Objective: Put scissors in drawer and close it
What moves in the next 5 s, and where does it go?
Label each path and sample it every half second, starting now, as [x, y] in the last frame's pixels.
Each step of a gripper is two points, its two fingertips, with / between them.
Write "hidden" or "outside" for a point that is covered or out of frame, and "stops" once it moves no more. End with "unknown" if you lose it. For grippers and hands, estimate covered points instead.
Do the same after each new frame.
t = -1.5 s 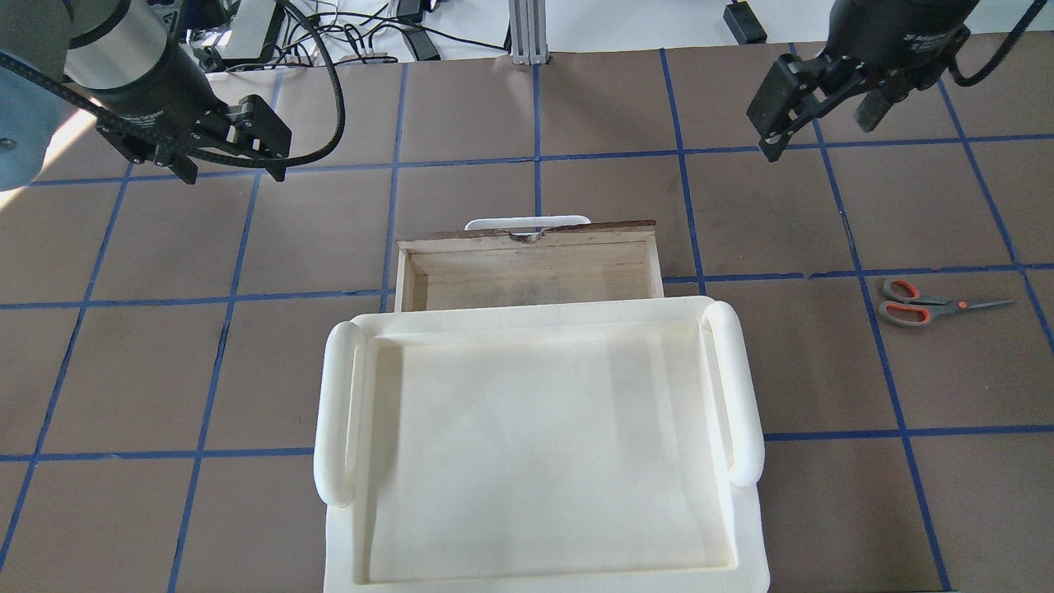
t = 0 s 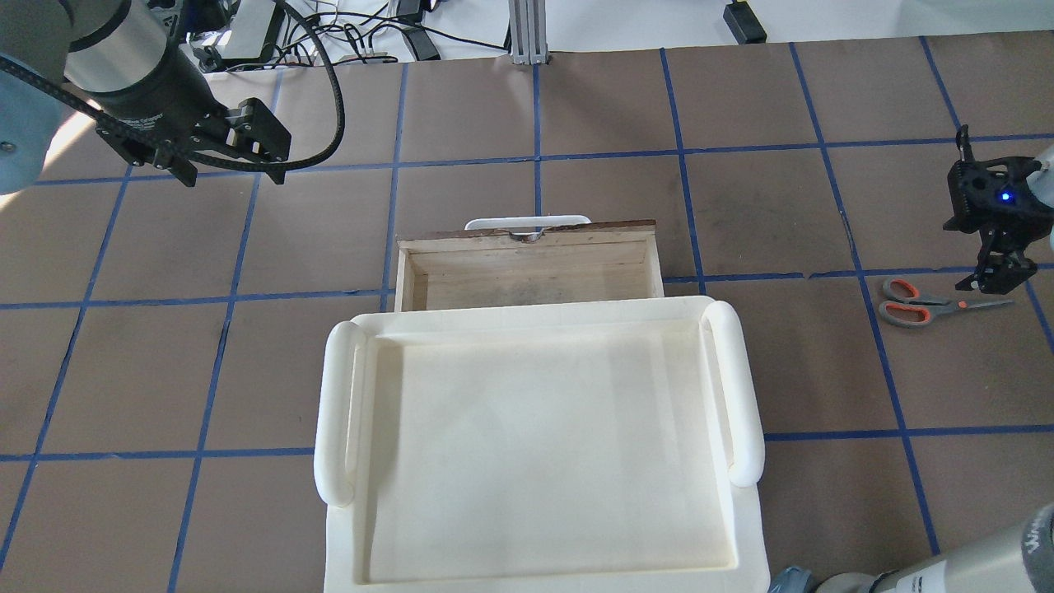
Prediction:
orange and grey scissors: [939, 303] [939, 303] [939, 303] [939, 303] [940, 300] [939, 275] [915, 209] [816, 149] [649, 182] [556, 228] [538, 259]
robot's right gripper: [971, 283]/[960, 227] [949, 309]/[937, 254] [949, 319]/[936, 264] [953, 325]/[940, 273] [948, 314]/[943, 291] [959, 290]/[955, 271] [926, 221]/[924, 200] [841, 152]/[839, 130] [645, 193]/[647, 170] [547, 244]/[549, 222] [526, 273]/[529, 251]

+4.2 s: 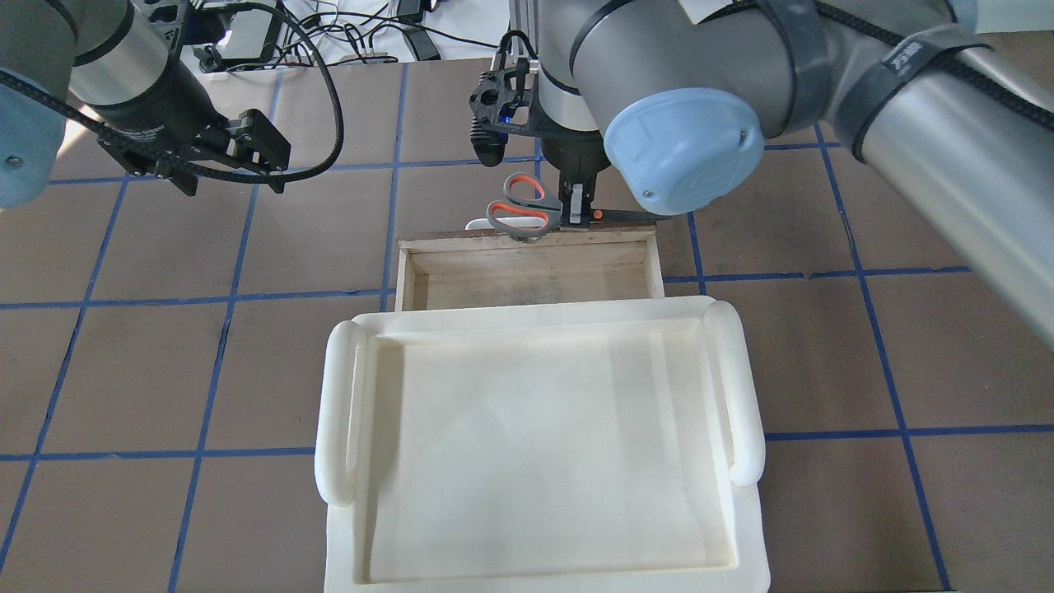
orange and grey scissors: [565, 212] [547, 243] [530, 273] [520, 289] [519, 294] stops
robot's left gripper: [197, 187]/[278, 184] [198, 187]/[279, 184] [196, 189]/[277, 186] [195, 191]/[277, 188] [199, 196]/[280, 192] [202, 195]/[281, 191] [195, 202]/[275, 198] [196, 205]/[276, 200] [192, 206]/[272, 202] [182, 203]/[262, 201] [187, 171]/[266, 169]
robot's right gripper: [580, 224]/[581, 202] [527, 258]/[530, 236] [532, 287]/[535, 265] [531, 299]/[533, 277] [532, 307]/[533, 285] [527, 307]/[529, 285] [528, 310]/[529, 288] [527, 313]/[529, 290] [524, 319]/[529, 261] [542, 268]/[555, 203] [698, 179]/[733, 119]

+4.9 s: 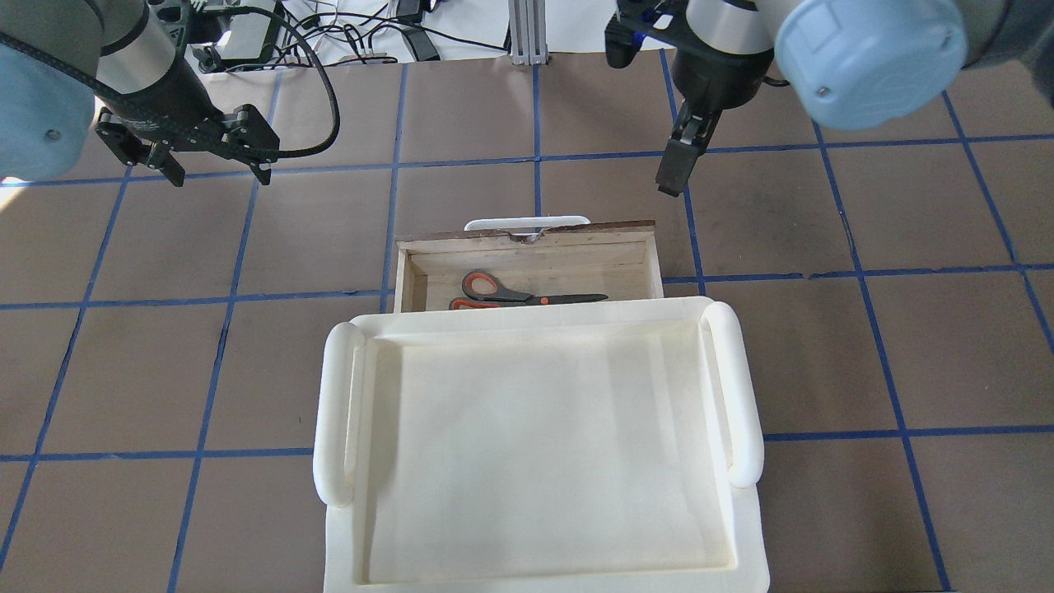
orange and grey scissors: [520, 298] [520, 298] [520, 298] [520, 298] [520, 298] [520, 298] [520, 298] [520, 303] [518, 314] [515, 325] hidden
wooden drawer with white handle: [529, 280] [529, 280] [529, 280] [529, 280] [529, 280] [529, 280] [529, 280] [529, 286] [527, 298] [526, 308] [525, 322]
robot's left gripper: [185, 177]/[265, 176] [242, 149]/[319, 147] [334, 142]/[406, 139] [416, 162]/[480, 154] [447, 190]/[507, 181] [451, 212]/[511, 204] [452, 225]/[513, 217] [448, 236]/[511, 228] [445, 245]/[509, 237] [442, 256]/[507, 248] [436, 270]/[502, 263]
robot's right gripper: [668, 191]/[698, 130] [755, 153]/[832, 119] [737, 147]/[832, 131] [746, 152]/[843, 138] [738, 155]/[833, 142] [737, 156]/[832, 144] [737, 156]/[832, 144] [737, 158]/[832, 145] stops

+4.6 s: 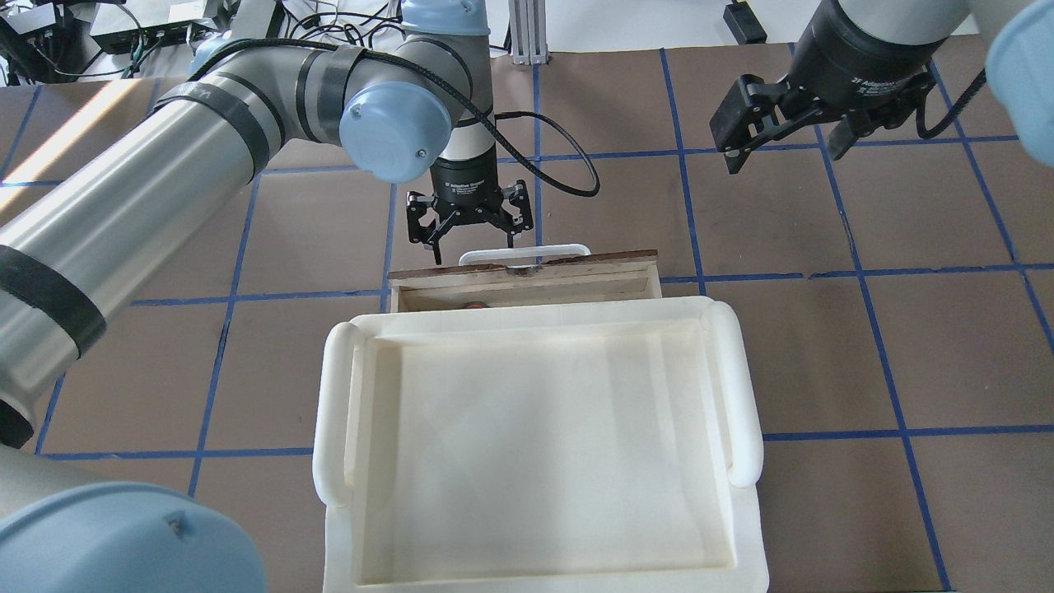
wooden drawer with white handle: [525, 311] [525, 326] [525, 340] [526, 353] [527, 364] hidden hidden hidden hidden hidden hidden
robot's left gripper: [440, 260]/[506, 252] [433, 275]/[499, 269] [428, 288]/[495, 283] [428, 300]/[496, 296] [427, 313]/[496, 309] [426, 322]/[495, 318] [425, 327]/[495, 325] [424, 331]/[494, 329] [424, 331]/[494, 330] [432, 290]/[500, 284] [409, 181]/[478, 172]

